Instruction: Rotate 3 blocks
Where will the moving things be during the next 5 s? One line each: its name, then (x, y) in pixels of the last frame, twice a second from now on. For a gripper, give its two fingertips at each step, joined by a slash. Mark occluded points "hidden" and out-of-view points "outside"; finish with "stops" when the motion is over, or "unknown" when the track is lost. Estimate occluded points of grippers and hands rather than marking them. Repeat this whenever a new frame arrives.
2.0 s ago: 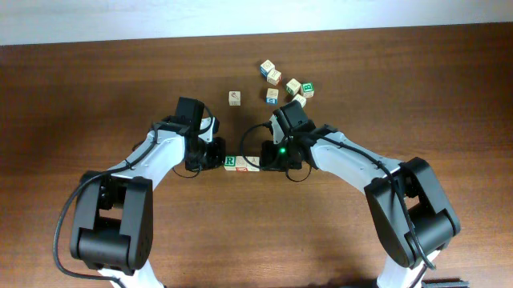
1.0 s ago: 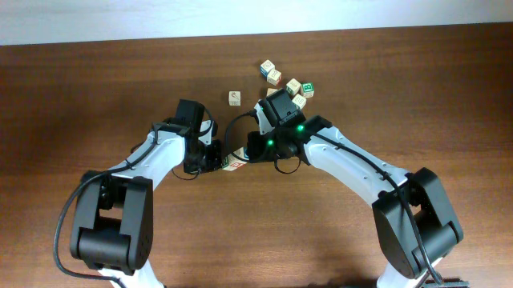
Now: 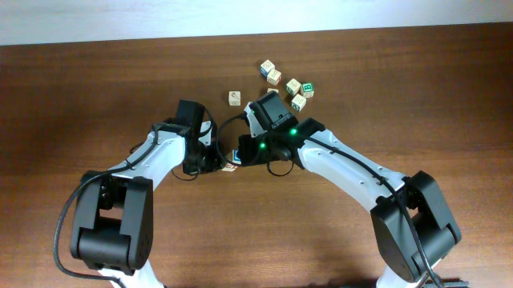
wooden block with red Q: (238, 156) (236, 156) (235, 156) (235, 156) (234, 156) (217, 160) (208, 165) stops
robot's left gripper: (221, 166)/(221, 166) (223, 166)/(223, 166) (225, 167)/(225, 167) (216, 167)/(216, 167) (208, 157)/(208, 157) (192, 152)/(192, 152) (192, 153)/(192, 153) (198, 154)/(199, 154) (191, 151)/(204, 148) (181, 142)/(207, 138) (189, 139)/(199, 138)
robot's right gripper: (239, 157)/(239, 157) (237, 157)/(237, 157) (235, 157)/(236, 157) (235, 156)/(235, 156) (235, 156)/(235, 156) (233, 154)/(233, 154) (233, 153)/(233, 153) (231, 155)/(240, 153) (236, 157)/(258, 153) (237, 149)/(260, 145) (239, 147)/(256, 144)

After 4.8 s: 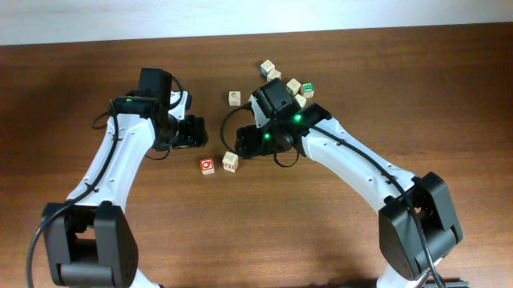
wooden block with green B: (231, 165) (231, 165) (231, 165) (231, 165) (231, 165) (231, 165) hidden hidden hidden (248, 165) (250, 165)
wooden block with red side: (230, 161) (230, 161) (232, 161) (243, 163) (254, 165) (267, 165) hidden hidden hidden (267, 165) (267, 165)
wooden block with red Q: (207, 166) (207, 166) (207, 166) (207, 166) (207, 166) (207, 166) (207, 166) hidden hidden (235, 163) (235, 159)
robot's left gripper: (180, 141)/(208, 138) (191, 136)/(194, 135) (146, 140)/(153, 135) (136, 143)/(152, 134) (136, 145)/(152, 136) (140, 143)/(154, 136) (124, 145)/(137, 136) (124, 145)/(137, 136) (134, 144)/(148, 136) (148, 141)/(162, 135) (149, 142)/(163, 136)
robot's right gripper: (237, 149)/(260, 145) (231, 147)/(251, 144) (205, 149)/(226, 142) (194, 163)/(212, 153) (215, 163)/(229, 157) (206, 155)/(216, 151) (190, 166)/(192, 165) (205, 165)/(205, 165) (217, 160)/(217, 160) (230, 162)/(230, 162) (233, 168)/(235, 168)

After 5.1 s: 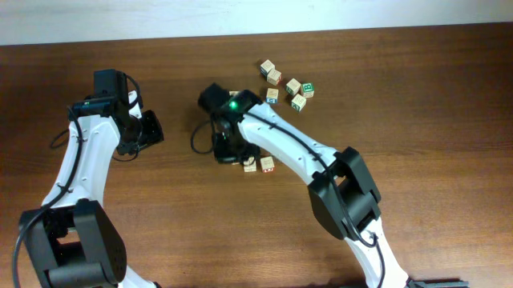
wooden block with red side: (267, 165) (267, 165) (267, 165) (267, 165) (267, 165) (267, 165) (263, 166) (258, 166) (254, 167) hidden hidden
wooden block with red Q: (235, 158) (236, 156) (236, 158) (237, 161) (237, 164) (237, 165) (235, 166) (232, 167) stops
robot's left gripper: (149, 142)/(163, 136) (152, 141)/(160, 137) (151, 142)/(161, 137) (150, 142)/(162, 136) (150, 142)/(162, 136) (151, 142)/(162, 136) (165, 141)/(176, 137) (167, 141)/(178, 137) (173, 153)/(182, 150) (176, 152)/(186, 149) (176, 149)/(187, 146)
robot's right gripper: (230, 160)/(233, 160) (227, 133)/(228, 133) (232, 143)/(232, 143) (237, 150)/(237, 150) (237, 154)/(238, 153) (262, 143)/(262, 143) (278, 159)/(279, 159) (269, 166)/(269, 166) (263, 165)/(263, 165) (266, 136)/(266, 136) (256, 171)/(256, 171)

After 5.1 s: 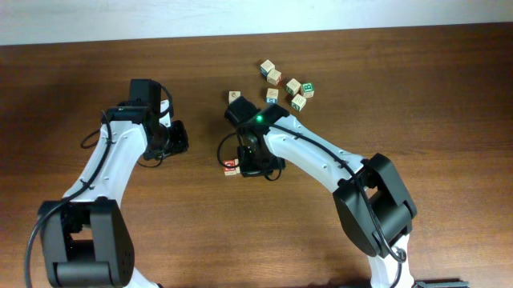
robot's left gripper: (176, 149)/(187, 145) (176, 149)/(187, 145) (176, 149)/(187, 146) (179, 149)/(189, 146) (184, 149)/(192, 147) (212, 160)/(212, 160) (216, 161)/(216, 161) (221, 161)/(221, 161) (222, 162)/(222, 162) stops
robot's right gripper: (257, 173)/(257, 173) (256, 175)/(257, 175) (255, 176)/(255, 176) (253, 174)/(253, 174) (258, 174)/(259, 174) (266, 150)/(266, 150) (264, 161)/(264, 161) stops

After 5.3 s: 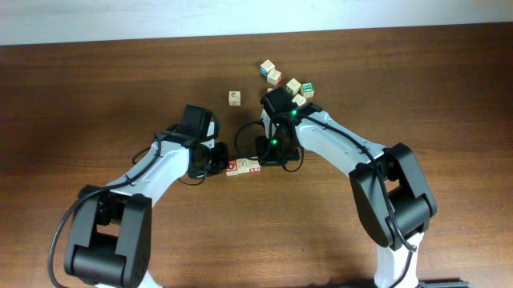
wooden block with green B: (243, 166) (243, 165) (243, 165) (242, 165) (242, 165) (241, 166) (240, 165) (238, 165) (236, 165) (234, 165) (231, 164)
wooden block with red side: (255, 164) (255, 164) (254, 163) (254, 163) (253, 164) (252, 164) (250, 163) (249, 162) (245, 161) (242, 160) (238, 160)
robot's right gripper: (262, 162)/(262, 162) (262, 165)/(262, 165) (263, 163)/(263, 163) (264, 160)/(264, 160) (261, 162)/(262, 162) (260, 161)/(260, 161) (259, 163)/(259, 163) (258, 161)/(258, 161) (255, 162)/(256, 162) (250, 159)/(250, 159) (246, 158)/(246, 158)

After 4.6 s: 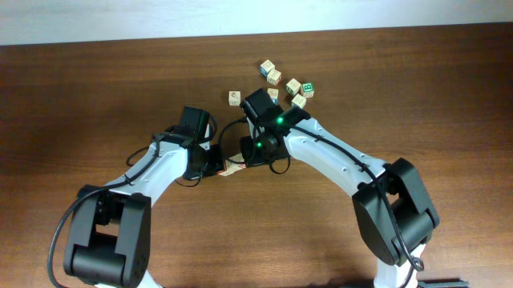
wooden block with red side: (241, 160) (237, 160) (234, 159) (228, 162) stops
robot's left gripper: (218, 168)/(218, 168) (217, 168)/(217, 168) (222, 168)/(222, 168) (220, 167)/(220, 167) (197, 143)/(197, 143) (160, 120)/(176, 117) (127, 119)/(171, 114) stops
robot's right gripper: (250, 159)/(250, 159) (245, 157)/(245, 157) (230, 161)/(231, 161) (230, 161)/(230, 161) (230, 159)/(231, 159) (256, 118)/(279, 114) (324, 142)/(376, 133) (349, 172)/(403, 161) (384, 132)/(440, 124) (363, 172)/(408, 166) (358, 175)/(400, 169)

